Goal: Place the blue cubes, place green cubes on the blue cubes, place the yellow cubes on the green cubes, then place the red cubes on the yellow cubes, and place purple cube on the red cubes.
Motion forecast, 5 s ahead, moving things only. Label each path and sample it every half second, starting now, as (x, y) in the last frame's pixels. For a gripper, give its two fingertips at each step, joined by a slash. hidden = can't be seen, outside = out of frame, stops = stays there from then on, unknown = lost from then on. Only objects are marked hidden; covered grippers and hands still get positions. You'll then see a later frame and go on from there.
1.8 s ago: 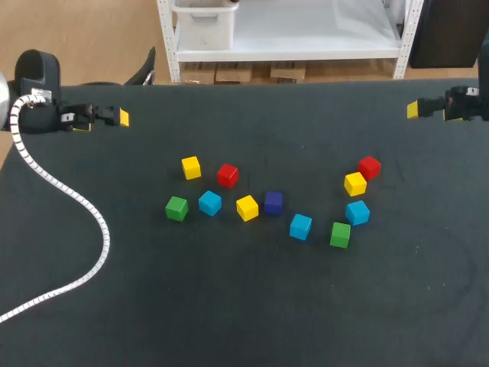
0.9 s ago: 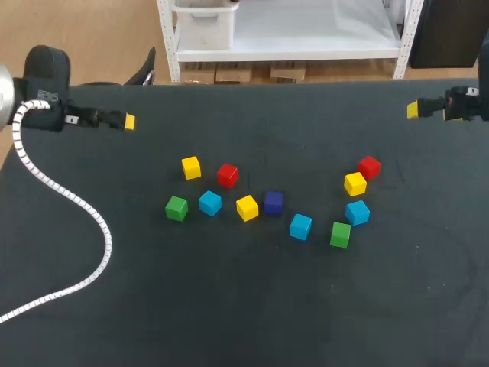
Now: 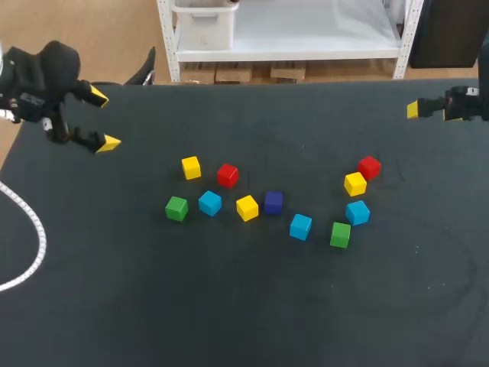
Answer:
robot's left gripper: (104, 104)/(115, 142) (119, 110)/(111, 151) (127, 111)/(111, 149) stops
robot's right gripper: (411, 114)/(445, 117) (411, 114)/(445, 117) (411, 114)/(445, 117) (404, 121)/(434, 108) (416, 127)/(430, 99) (406, 141)/(394, 107) (401, 154)/(366, 121) (360, 189)/(313, 168) (333, 213)/(284, 206) (322, 222)/(276, 210) (323, 221)/(280, 207)

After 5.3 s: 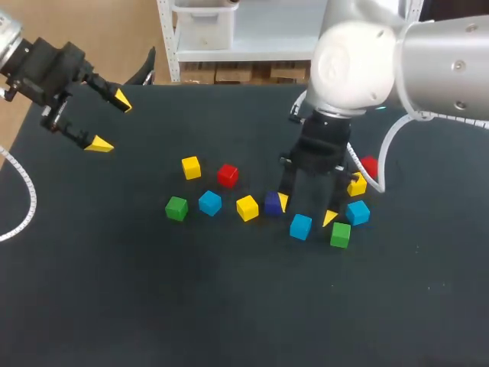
blue cube: (300, 227) (301, 228) (303, 225) (305, 220) (302, 197) (295, 170) (277, 178) (271, 193) (268, 204) (271, 203) (276, 181)
purple cube: (274, 203) (274, 203) (274, 203) (274, 203) (274, 203) (274, 203) (274, 203) (273, 214) (273, 224) (274, 231) (274, 231)
robot's right gripper: (322, 224)/(286, 210) (312, 227)/(291, 218) (316, 232)/(286, 221) (307, 229)/(293, 224) (327, 194)/(316, 186) (297, 175)/(294, 165) (280, 184)/(280, 174) (273, 197)/(273, 187) (271, 217)/(269, 207) (274, 206)/(273, 196) (278, 183)/(277, 173)

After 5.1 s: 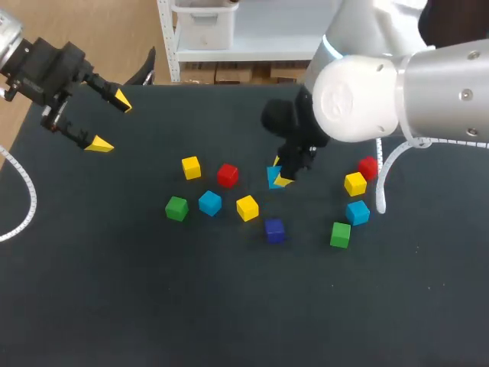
robot's right gripper: (279, 183)/(278, 172) (278, 185)/(277, 175) (277, 186)/(276, 176) (276, 187)/(275, 177) (274, 188)/(273, 177) (274, 187)/(273, 177) (273, 187)/(272, 177) (273, 191)/(272, 175) (298, 195)/(294, 168) (342, 188)/(324, 159) (372, 215)/(349, 184)

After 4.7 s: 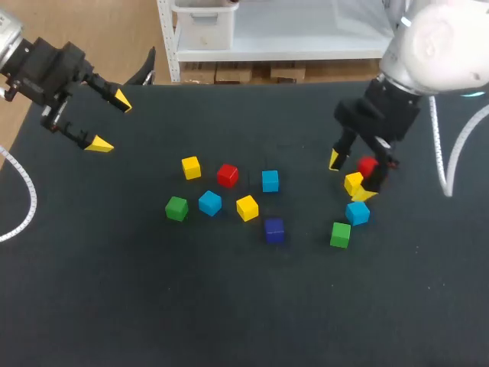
blue cube: (358, 213) (358, 213) (358, 213) (358, 213) (358, 213) (352, 206) (331, 182) (319, 181) (306, 181) (296, 181) (295, 181)
robot's right gripper: (355, 198)/(334, 169) (375, 222)/(353, 190) (368, 227)/(347, 195) (370, 228)/(350, 197) (365, 220)/(355, 203) (362, 215)/(356, 204) (333, 188)/(330, 176) (314, 186)/(313, 175) (305, 185)/(304, 174) (299, 187)/(298, 176) (298, 189)/(297, 177)

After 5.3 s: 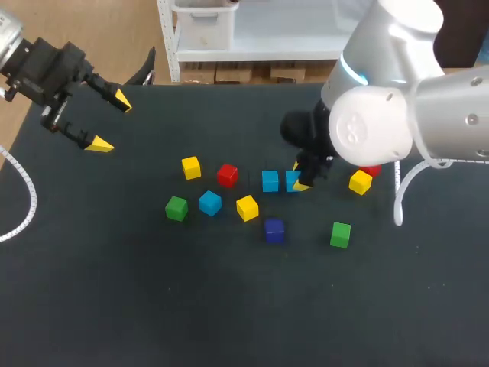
robot's left gripper: (128, 110)/(111, 147) (128, 110)/(111, 147) (128, 110)/(111, 147) (128, 110)/(111, 147) (128, 110)/(111, 147) (128, 110)/(111, 147) (128, 110)/(111, 147) (143, 110)/(119, 149) (203, 147)/(169, 183) (239, 187)/(213, 225) (238, 195)/(213, 230)
robot's right gripper: (298, 188)/(297, 176) (297, 187)/(296, 176) (298, 188)/(297, 174) (302, 199)/(298, 169) (347, 176)/(337, 148) (409, 164)/(402, 134) (430, 176)/(425, 143) (430, 172)/(424, 140) stops

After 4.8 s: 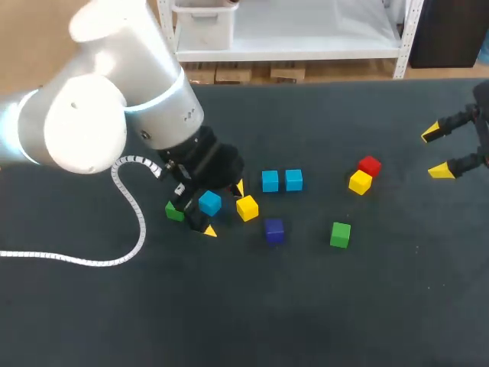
blue cube: (210, 203) (210, 203) (210, 203) (210, 203) (210, 203) (213, 200) (223, 185) (238, 162) (247, 149) (249, 150) (245, 160)
robot's left gripper: (239, 196)/(214, 232) (232, 190)/(209, 224) (222, 189)/(200, 221) (218, 189)/(200, 214) (217, 189)/(200, 210) (215, 196)/(206, 206) (223, 177)/(218, 188) (239, 156)/(234, 168) (252, 140)/(247, 152) (254, 140)/(248, 151) (247, 153)/(242, 163)

